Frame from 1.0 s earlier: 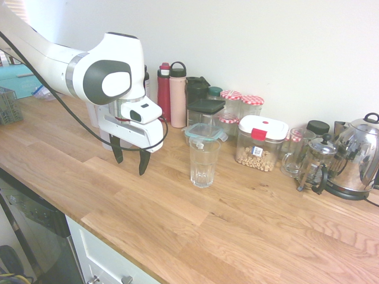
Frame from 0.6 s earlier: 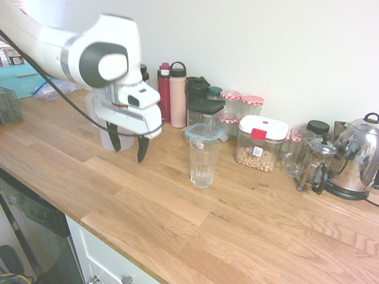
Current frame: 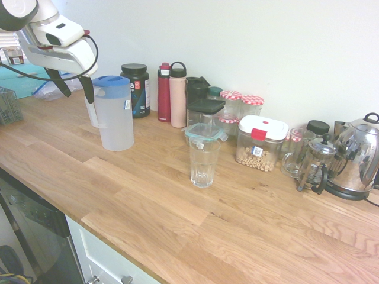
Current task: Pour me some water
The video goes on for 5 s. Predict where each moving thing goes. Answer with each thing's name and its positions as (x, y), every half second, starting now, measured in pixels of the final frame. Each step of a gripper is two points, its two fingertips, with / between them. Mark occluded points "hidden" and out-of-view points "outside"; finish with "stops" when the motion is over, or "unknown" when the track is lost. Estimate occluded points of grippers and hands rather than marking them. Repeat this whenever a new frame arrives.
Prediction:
translucent pitcher with blue lid: (113, 113) (113, 113) (113, 113) (112, 113) (110, 113) (110, 112) (121, 112) (132, 112) (162, 140) (194, 166) (220, 172)
gripper: (92, 99)/(70, 93) (101, 104)/(81, 100) (105, 106)/(86, 102) (100, 105)/(87, 103) (95, 104)/(91, 104) (94, 95)/(91, 94) (107, 75)/(104, 75) (139, 84)/(135, 84) (181, 118)/(176, 118) (220, 145)/(216, 145) (234, 133)/(230, 134)

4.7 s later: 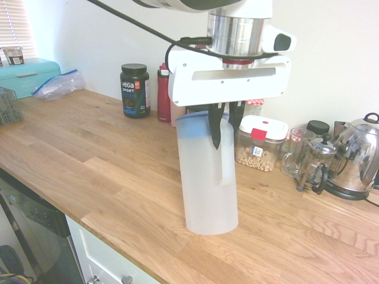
translucent pitcher with blue lid: (208, 173) (230, 171) (235, 168) (239, 166) (237, 160) (183, 135) (120, 119) (93, 112) (93, 109) (101, 113) (113, 115)
gripper: (224, 139)/(221, 139) (237, 128)/(234, 130) (243, 118)/(240, 120) (240, 121)/(237, 123) (239, 117)/(236, 119) (205, 96)/(201, 97) (124, 88)/(119, 89) (87, 97)/(83, 96) (76, 99)/(73, 98) (89, 102)/(87, 102) (102, 103)/(100, 103)

